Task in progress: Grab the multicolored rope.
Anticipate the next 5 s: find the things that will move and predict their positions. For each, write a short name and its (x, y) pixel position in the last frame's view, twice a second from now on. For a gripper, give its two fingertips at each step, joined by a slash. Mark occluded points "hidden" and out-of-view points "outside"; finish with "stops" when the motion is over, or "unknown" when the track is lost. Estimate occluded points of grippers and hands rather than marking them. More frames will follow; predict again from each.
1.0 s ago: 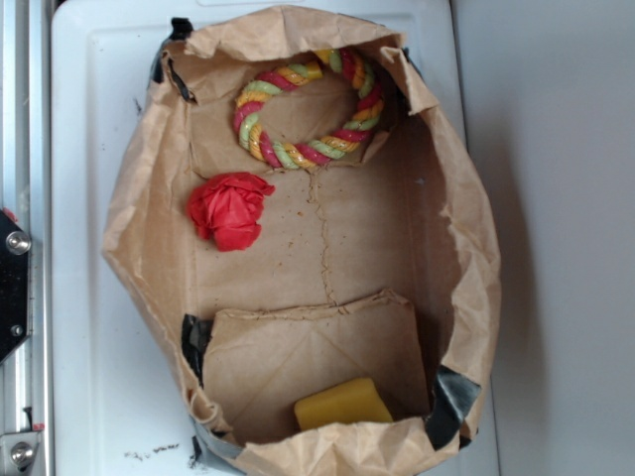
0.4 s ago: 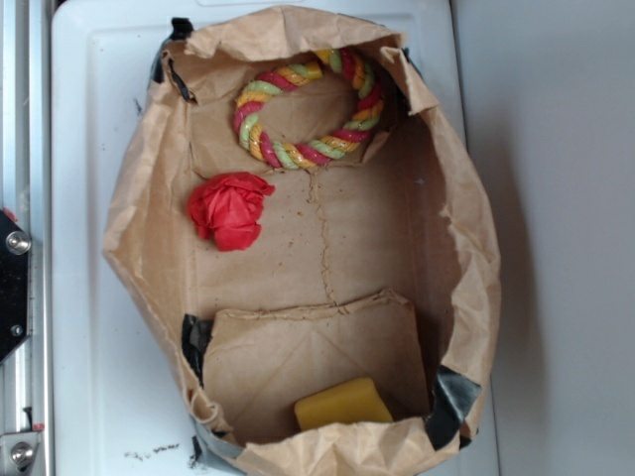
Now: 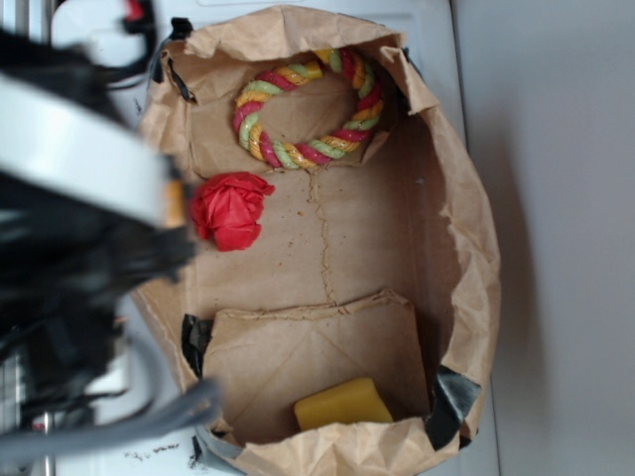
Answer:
robot's right gripper: (156, 143)/(166, 286) (300, 96)/(308, 214) (330, 77)/(338, 181) (339, 116)/(348, 208) (338, 129)/(346, 214) (346, 107)/(358, 191) (339, 109)/(355, 191) (339, 109)/(354, 191) (342, 104)/(359, 185) (342, 78)/(362, 154) (336, 94)/(351, 146)

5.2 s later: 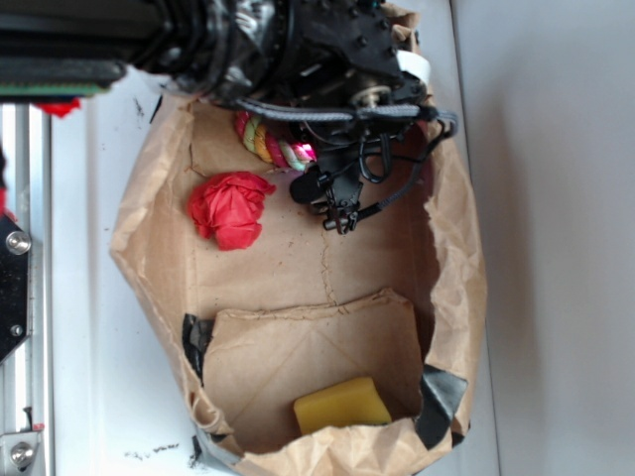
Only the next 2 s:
multicolored rope: (310, 111) (296, 116) (264, 150) (264, 192) hidden
red crumpled paper ball: (230, 209) (226, 213) (214, 227) (214, 229) hidden
robot's right gripper: (334, 102)/(346, 143) (322, 114)/(333, 150) (324, 172)/(334, 215) (348, 211)/(358, 257) (362, 243)/(370, 293)

